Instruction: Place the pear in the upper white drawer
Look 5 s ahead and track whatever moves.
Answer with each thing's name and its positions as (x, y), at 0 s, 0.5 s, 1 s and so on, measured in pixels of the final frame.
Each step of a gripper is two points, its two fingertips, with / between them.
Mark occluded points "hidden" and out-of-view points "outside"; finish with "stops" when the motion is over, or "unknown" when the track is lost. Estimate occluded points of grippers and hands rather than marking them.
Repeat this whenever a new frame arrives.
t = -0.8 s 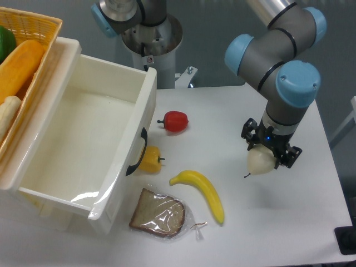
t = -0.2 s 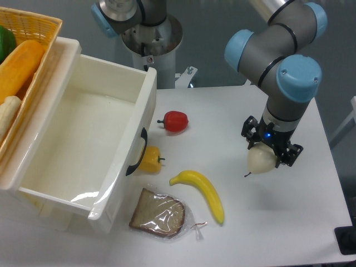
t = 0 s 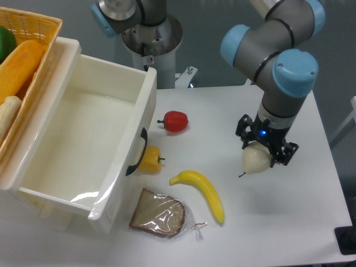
pale pear: (256, 158) (221, 152) (163, 137) (136, 136) (109, 134) (87, 134) (85, 136) (93, 151) (98, 159) (100, 161) (102, 162)
gripper: (264, 160)/(258, 157) (228, 156)/(221, 152) (168, 141)/(161, 137) (121, 126)/(112, 120) (107, 131)/(99, 123) (98, 139)/(92, 130) (97, 145)/(88, 128) (99, 150)/(86, 125) (98, 151)/(85, 123) (113, 145)/(93, 121) (179, 141)/(147, 125)

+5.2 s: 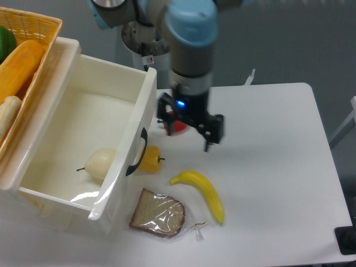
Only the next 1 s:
gripper: (203, 146)/(170, 132) (262, 167)/(230, 153) (295, 172)/(267, 154)

